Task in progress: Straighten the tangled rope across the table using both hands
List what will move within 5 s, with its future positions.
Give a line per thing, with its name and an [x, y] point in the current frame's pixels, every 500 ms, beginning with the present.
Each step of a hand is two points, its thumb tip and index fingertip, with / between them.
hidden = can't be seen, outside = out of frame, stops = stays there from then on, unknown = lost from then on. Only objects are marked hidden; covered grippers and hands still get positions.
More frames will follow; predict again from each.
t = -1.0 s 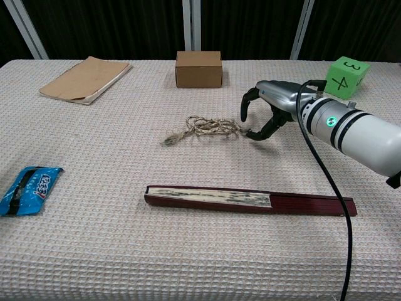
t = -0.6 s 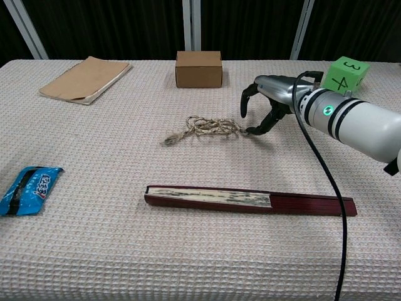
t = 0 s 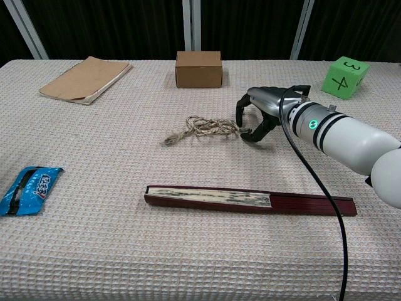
beige braided rope: [207, 128] [207, 128] [209, 128] [213, 125] [244, 118] [262, 118] [262, 119] [262, 119] [262, 119] [260, 119] [238, 120]
left robot hand: outside outside outside outside [68, 117]/[89, 77] [151, 126]/[163, 103] [181, 133]/[186, 121] [182, 135]/[185, 128] [181, 135]/[183, 130] [167, 125]/[169, 123] [96, 104]/[99, 102]
right robot hand: [241, 135]/[239, 126] [244, 130]/[246, 126] [247, 130]/[250, 127] [263, 113]/[267, 110] [328, 78]/[332, 74] [358, 73]/[362, 69] [355, 75]/[358, 70] [353, 76]/[357, 72] [354, 77]/[358, 73] [362, 78]/[366, 73] [385, 73]/[391, 68]

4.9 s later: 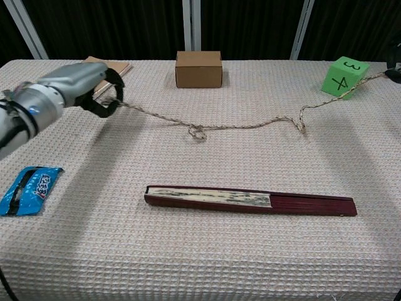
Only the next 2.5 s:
beige braided rope: [247, 120] [200, 120] [200, 117] [200, 134] stops
left robot hand: [117, 103]/[120, 101] [11, 109]/[15, 108] [3, 121]/[7, 121] [6, 124]/[10, 122] outside outside

